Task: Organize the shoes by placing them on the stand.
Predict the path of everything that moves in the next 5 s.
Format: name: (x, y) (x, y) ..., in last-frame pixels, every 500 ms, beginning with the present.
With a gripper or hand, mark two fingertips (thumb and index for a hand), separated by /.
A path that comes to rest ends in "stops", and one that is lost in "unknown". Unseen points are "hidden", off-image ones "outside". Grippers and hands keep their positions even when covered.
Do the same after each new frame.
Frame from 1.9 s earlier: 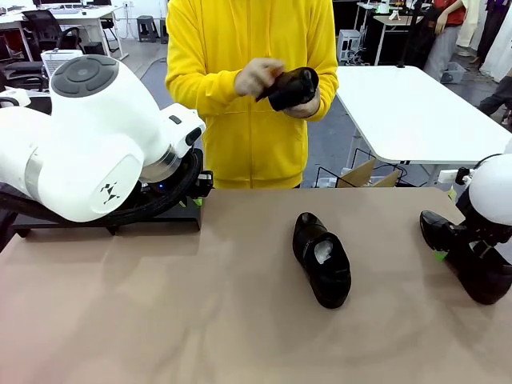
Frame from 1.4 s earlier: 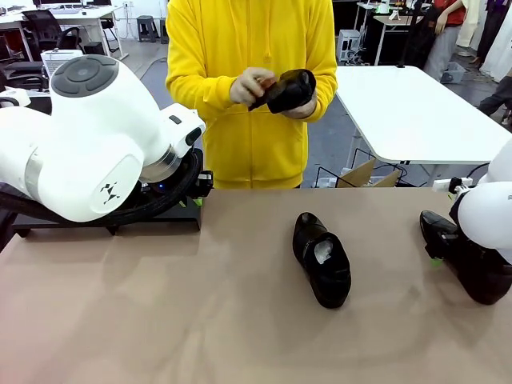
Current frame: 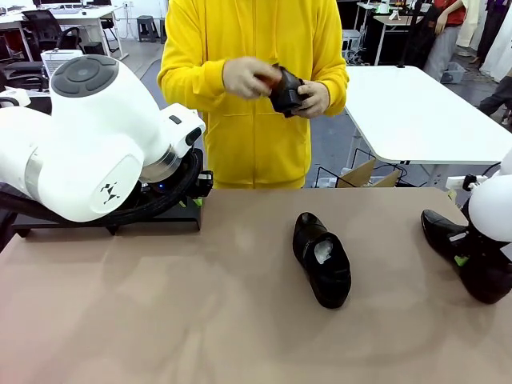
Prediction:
black leather shoe: (469, 257) (472, 233) (469, 211) (468, 210) (429, 220) (337, 266) (277, 297) (264, 304) (255, 307) stops
black leather shoe: (286, 91) (287, 111) (288, 117) (291, 123) (292, 126) hidden hidden (301, 91) (314, 81) (325, 84) (328, 89)
brown wooden shoe brush: (268, 80) (275, 97) (281, 103) (287, 105) (285, 108) (283, 106) (281, 96) (284, 81) (288, 81) hidden (305, 71)
hand on the left: (270, 75)/(281, 76) (278, 88)/(291, 95) (289, 93)/(304, 102) (294, 95)/(310, 103) (291, 96)/(306, 101) (287, 92)/(302, 97) (284, 83)/(297, 88) (282, 72)/(294, 77) (283, 70)/(293, 73) outside (300, 63)/(315, 56)
hand on the right: (301, 80)/(298, 90) (301, 93)/(305, 116) (303, 93)/(307, 120) (305, 95)/(309, 125) (307, 98)/(314, 128) outside outside (319, 83)/(304, 105) (328, 82)/(299, 103) outside outside
robot's left gripper: (200, 201)/(187, 201) (200, 201)/(187, 201) (200, 201)/(187, 201) (200, 200)/(187, 201) (200, 201)/(187, 201) (143, 189)/(130, 193) (115, 184)/(100, 188) (122, 184)/(108, 189) stops
robot's right gripper: (461, 262)/(459, 262) (469, 223)/(466, 223) (453, 219)/(450, 219) (463, 217)/(460, 216) (427, 208)/(424, 207) (315, 277)/(312, 278) (261, 298)/(258, 298) (248, 308)/(245, 309) (242, 310)/(232, 310) (247, 289)/(211, 289) (261, 290)/(209, 289)

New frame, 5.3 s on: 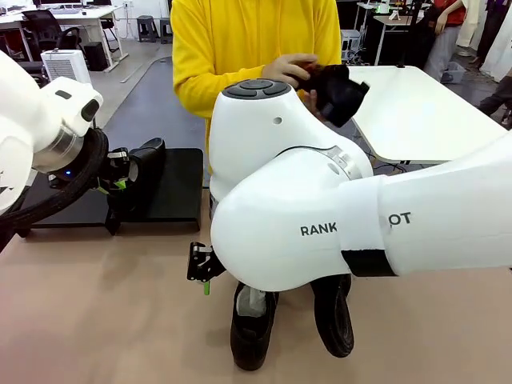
black leather shoe: (254, 309) (254, 309) (254, 309) (254, 309) (254, 309) (254, 309) (254, 309) (254, 309) (247, 299) (227, 245) (208, 205)
black leather shoe: (334, 94) (342, 99) (339, 102) (336, 104) (333, 106) (336, 109) (331, 108) (342, 107) (344, 101) (346, 93) (344, 91)
brown wooden shoe brush: (307, 75) (296, 78) (297, 84) (297, 90) (298, 96) (307, 96) (314, 87) (300, 96) (301, 87) (311, 82) (317, 81)
hand on the left: (302, 64)/(317, 58) (293, 67)/(307, 64) (298, 73)/(312, 70) (302, 78)/(317, 76) (307, 83)/(322, 82) (317, 82)/(332, 82) (322, 73)/(337, 69) (304, 81)/(317, 79) (298, 78)/(312, 75) (309, 72)/(323, 72) (316, 70)/(330, 71)
hand on the right: (330, 86)/(313, 91) (337, 88)/(322, 99) (340, 90)/(334, 105) (344, 92)/(345, 111) (347, 94)/(356, 117) (356, 86)/(359, 120) (349, 82)/(357, 119) (353, 84)/(365, 120) (344, 86)/(344, 117) (342, 85)/(333, 105) (341, 85)/(332, 101)
robot's left gripper: (122, 183)/(108, 187) (122, 183)/(108, 187) (172, 220)/(158, 224) (213, 282)/(198, 285) (242, 307)/(217, 299) (248, 296)/(211, 283) (247, 307)/(210, 297) (240, 316)/(217, 311) (234, 316)/(231, 315) (230, 298)/(228, 297) (158, 182)/(157, 182)
robot's right gripper: (259, 288)/(208, 288) (261, 284)/(210, 284) (399, 258)/(345, 242) (425, 262)/(368, 245) (419, 260)/(363, 244) stops

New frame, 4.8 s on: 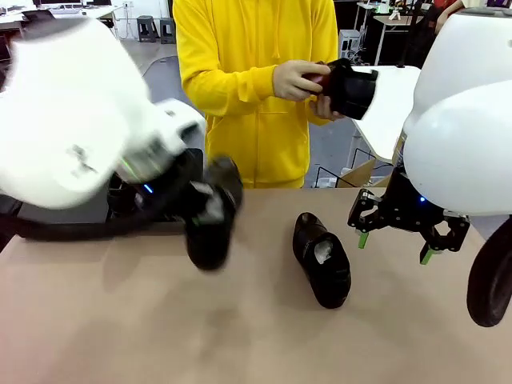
black leather shoe: (214, 213) (199, 195) (184, 176) (172, 163) (174, 163) (173, 168) (174, 172) (175, 175) stops
black leather shoe: (346, 88) (341, 97) (335, 105) (336, 113) (338, 118) (334, 117) (335, 107) (336, 98) (339, 103) (324, 118) (330, 142)
brown wooden shoe brush: (318, 79) (315, 84) (313, 89) (306, 100) (322, 102) (311, 103) (306, 101) (300, 99) (270, 111) (240, 125) (237, 128)
hand on the left: (315, 69)/(330, 70) (317, 73)/(331, 72) (318, 76)/(333, 74) (313, 86)/(328, 85) (323, 87)/(338, 87) (318, 86)/(333, 85) (310, 87)/(323, 91) (302, 88)/(312, 96) (271, 101)/(278, 114) (242, 116)/(247, 131) (239, 118)/(243, 134)
hand on the right: (340, 85)/(327, 98) (341, 86)/(339, 106) (343, 88)/(351, 114) (350, 89)/(366, 119) (350, 94)/(358, 130) (346, 94)/(363, 128) (348, 92)/(357, 123) (349, 90)/(352, 118) (344, 92)/(351, 126) (327, 96)/(326, 135) (338, 122)/(336, 147)
robot's left gripper: (197, 227)/(195, 227) (147, 180)/(146, 180) (165, 175)/(164, 175) (158, 178)/(156, 178) (161, 178)/(160, 178) (161, 181)/(159, 181) (166, 178)/(155, 179) (165, 159)/(148, 161) (163, 155)/(144, 158) (165, 156)/(148, 159) (173, 156)/(155, 160)

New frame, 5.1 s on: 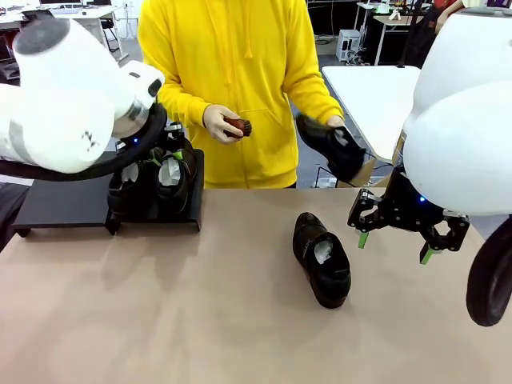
black leather shoe: (322, 261) (322, 261) (322, 261) (322, 261) (322, 261) (322, 261) (322, 261) (322, 261) (322, 261) (314, 259) (301, 255)
black leather shoe: (332, 147) (369, 230) (376, 259) stops
brown wooden shoe brush: (237, 128) (238, 129) (233, 129) (238, 131) (235, 132) (231, 133) (234, 136) (250, 138) (255, 137) (253, 137) (249, 138)
hand on the left: (239, 118)/(243, 134) (242, 120)/(238, 137) (236, 120)/(230, 137) (241, 123)/(237, 141) (237, 123)/(236, 141) (233, 124)/(235, 141) (234, 127)/(237, 145) (249, 127)/(250, 148) (255, 126)/(255, 145) (253, 127)/(252, 146) (248, 128)/(247, 148)
hand on the right: (342, 129)/(340, 150) (363, 215)/(378, 224) (368, 236)/(395, 248) (379, 234)/(406, 250) (349, 212)/(368, 224) (318, 189)/(329, 199) (293, 172)/(298, 182) (265, 138)/(267, 163) (258, 125)/(260, 151) stops
robot's left gripper: (180, 155)/(162, 160) (137, 154)/(114, 161) stops
robot's right gripper: (419, 260)/(363, 243) (421, 261)/(364, 245) (460, 304)/(388, 292) (478, 325)/(401, 312) (439, 265)/(374, 266) (387, 241)/(340, 243) (368, 241)/(332, 243) (359, 252)/(334, 253) (353, 267)/(330, 268) (346, 269)/(339, 269) (342, 268)/(340, 268)

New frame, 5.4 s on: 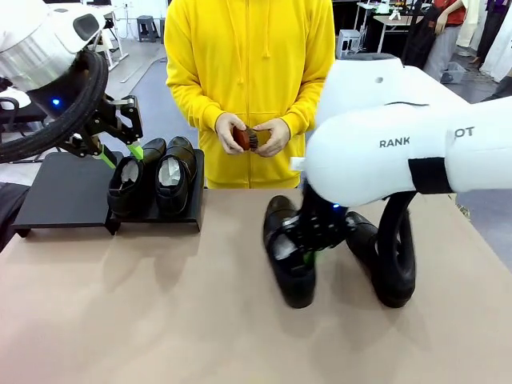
black leather shoe: (290, 252) (242, 298) (235, 299) stops
brown wooden shoe brush: (245, 138) (239, 140) (234, 142) (234, 139) (235, 139) (233, 141) (232, 142) (232, 142) (231, 142) hidden hidden
hand on the left: (245, 129)/(242, 150) (241, 132)/(238, 153) (232, 134)/(231, 155) (230, 134)/(232, 151) (231, 134)/(233, 151) (227, 137)/(229, 154) (226, 139)/(229, 155) (226, 140)/(230, 156) (226, 141)/(230, 156) outside outside
hand on the right: (254, 128)/(256, 151) (272, 158)/(278, 170) outside outside outside outside outside outside (302, 187)/(310, 195) stops
robot's left gripper: (140, 155)/(116, 162) (140, 155)/(116, 161) (140, 155)/(116, 161) (140, 155)/(116, 161) (140, 154)/(116, 161) (140, 154)/(116, 161) (140, 154)/(116, 161) (187, 188)/(161, 195) (240, 270)/(213, 273) (261, 290)/(237, 288) (270, 308)/(246, 304)
robot's right gripper: (309, 262)/(307, 262) (260, 308)/(258, 308) (250, 311)/(245, 310) (265, 304)/(237, 298) (291, 285)/(245, 276) (286, 291)/(241, 281) (285, 289)/(240, 279) (366, 263)/(320, 244) (384, 263)/(337, 243) stops

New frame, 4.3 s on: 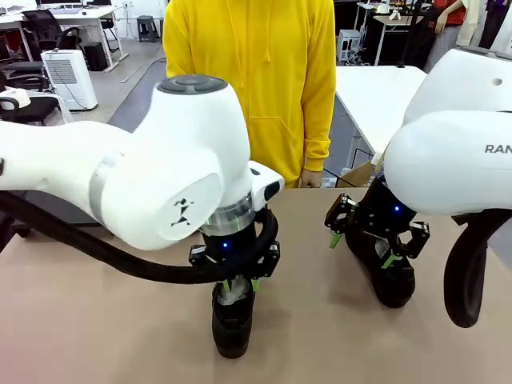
black leather shoe: (235, 299) (235, 299) (235, 299) (235, 299) (235, 299) (235, 299) (235, 299) (235, 299) (228, 284) (183, 200) (92, 115)
robot's left gripper: (255, 286)/(231, 286) (269, 303)/(245, 300) (263, 303)/(241, 298) (253, 302)/(232, 297) (266, 300)/(244, 297) (265, 306)/(243, 303) (263, 307)/(244, 305) (253, 307)/(251, 307) (253, 303)/(251, 303) (205, 208)/(203, 208) (91, 125)/(89, 125)

